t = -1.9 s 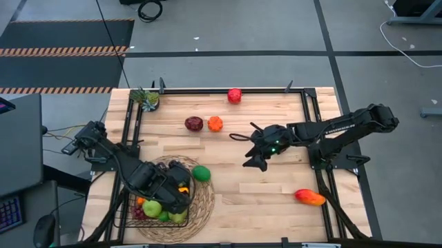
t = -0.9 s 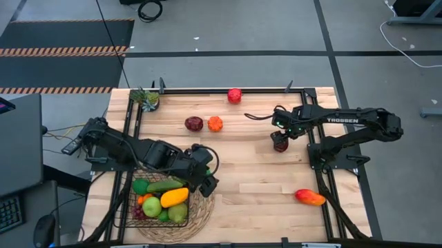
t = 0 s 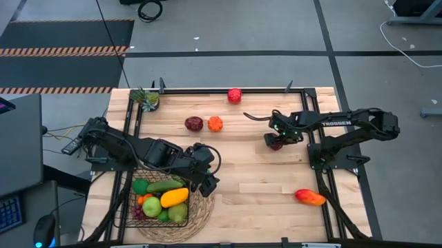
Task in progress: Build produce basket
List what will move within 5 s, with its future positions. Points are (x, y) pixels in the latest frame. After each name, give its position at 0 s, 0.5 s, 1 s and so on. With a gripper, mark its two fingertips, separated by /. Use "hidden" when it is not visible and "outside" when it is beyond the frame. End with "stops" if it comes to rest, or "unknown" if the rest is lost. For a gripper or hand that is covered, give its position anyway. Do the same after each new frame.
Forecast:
dark red apple: (276, 142) (260, 143) (253, 142) (251, 138) (249, 134) (250, 130) (251, 127) (250, 128) (249, 127) (241, 131) (213, 149)
robot's left gripper: (211, 167)/(219, 180) (214, 162)/(223, 174) (220, 145)/(230, 155) (238, 128)/(247, 137) (240, 126)/(250, 134) (240, 124)/(249, 132) (239, 124)/(248, 132) (242, 121)/(251, 128) (242, 120)/(251, 126) (240, 124)/(247, 130) (209, 139)/(216, 147)
robot's right gripper: (269, 146)/(282, 144) (263, 145)/(272, 143) (246, 145)/(248, 143) (248, 143)/(246, 138) (249, 140)/(247, 134) (251, 135)/(247, 129) (252, 134)/(248, 128) (251, 134)/(247, 128) (249, 134)/(246, 128) (251, 140)/(247, 133) (251, 142)/(251, 136)

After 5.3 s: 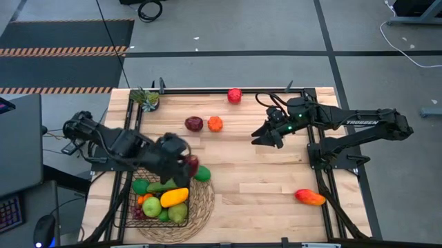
dark red apple: (189, 166) (163, 176) (153, 184) hidden (133, 184) (134, 194) (135, 199) stops
robot's left gripper: (186, 158)/(193, 167) (157, 172)/(165, 181) (146, 181)/(155, 190) (152, 174)/(162, 184) (154, 178)/(168, 190) (185, 151)/(199, 161) (208, 141)/(221, 149) (206, 153)/(218, 165) (213, 162)/(222, 175) (211, 162)/(215, 177) (205, 164)/(206, 179)
robot's right gripper: (251, 143)/(251, 136) (251, 142)/(252, 136) (254, 145)/(256, 139) (252, 131)/(257, 127) (252, 125)/(257, 121) (247, 136)/(253, 131) (230, 157)/(232, 150) (240, 169)/(243, 160) (265, 157)/(268, 147) (274, 146)/(278, 138) (274, 145)/(279, 140)

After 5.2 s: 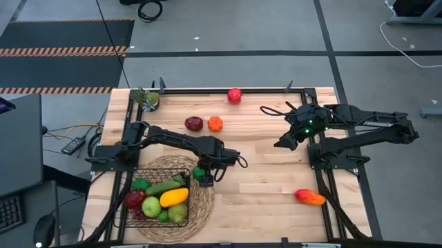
green avocado: (201, 174) (202, 170) (204, 167) (204, 166) (200, 174) (196, 181) (175, 178) (150, 173) hidden (146, 180) (146, 181)
robot's left gripper: (204, 165)/(204, 180) (203, 167)/(203, 182) (201, 167)/(201, 179) (214, 156)/(216, 169) (208, 155)/(212, 168) (203, 170)/(208, 184) (185, 162)/(190, 176) (146, 164)/(154, 176) (144, 166)/(153, 180) (152, 165)/(165, 177) (174, 133)/(188, 139)

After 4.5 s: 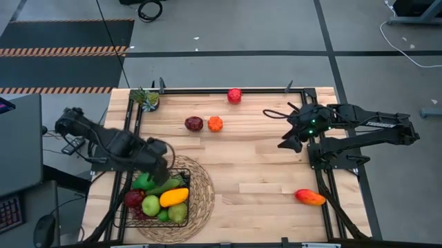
small orange pumpkin: (215, 124) (215, 124) (215, 124) (215, 124) (215, 124) (215, 124) (211, 126) (208, 130) (205, 138) (203, 145) (201, 146)
robot's left gripper: (152, 165)/(165, 177) (174, 133)/(188, 139) (204, 112)/(216, 120) (213, 105)/(223, 114) (210, 109)/(220, 118) (211, 109)/(222, 117) (212, 115)/(223, 123) (207, 122)/(218, 129) (205, 130)/(216, 137) (205, 139)/(211, 143) (204, 139)/(210, 143)
robot's right gripper: (278, 147)/(282, 139) (282, 148)/(286, 139) (276, 134)/(282, 128) (273, 132)/(281, 129) (271, 135)/(279, 133) (271, 137)/(279, 135) stops

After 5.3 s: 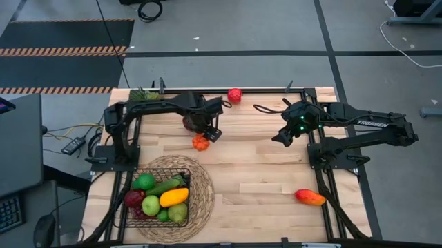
small orange pumpkin: (201, 142) (193, 155) (185, 168) (167, 189) (156, 191) (153, 190) stops
robot's left gripper: (203, 135)/(209, 139) (194, 138)/(201, 143) (190, 157)/(196, 164) (180, 176)/(187, 184) (155, 177)/(165, 185) (171, 142)/(180, 149) (203, 109)/(207, 120) (215, 107)/(220, 116) (226, 126)/(229, 135) (234, 132)/(239, 139) (234, 148)/(241, 153)
robot's right gripper: (272, 140)/(279, 133) (272, 140)/(278, 133) (273, 141)/(278, 134) (273, 142)/(278, 134) (273, 143)/(278, 134) (270, 137)/(275, 129) (285, 146)/(294, 140) (294, 159)/(304, 154) (304, 174)/(312, 166) (311, 184)/(315, 171) (313, 201)/(315, 185)

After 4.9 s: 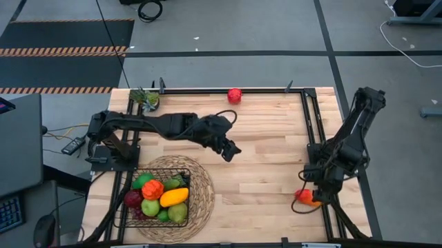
red-orange mango: (310, 197) (309, 197) (309, 196) (304, 193) (285, 185) (271, 167) (267, 160) (265, 154) (263, 144) (262, 133) (262, 125)
robot's left gripper: (234, 145)/(241, 151) (239, 155)/(246, 160) (240, 155)/(247, 160) (249, 152)/(255, 157) (250, 152)/(256, 156) (250, 149)/(256, 154) (256, 135)/(260, 139) (259, 121)/(261, 123) (252, 108)/(255, 108) (252, 113)/(257, 114) (254, 121)/(259, 123)
robot's right gripper: (313, 201)/(315, 185) (310, 203)/(313, 187) (305, 205)/(309, 191) (298, 199)/(303, 190) (277, 189)/(283, 184) (261, 166)/(265, 164) (260, 160)/(261, 158) (257, 151)/(258, 150) (256, 143)/(257, 142) (255, 131)/(256, 132) (258, 115)/(257, 117)

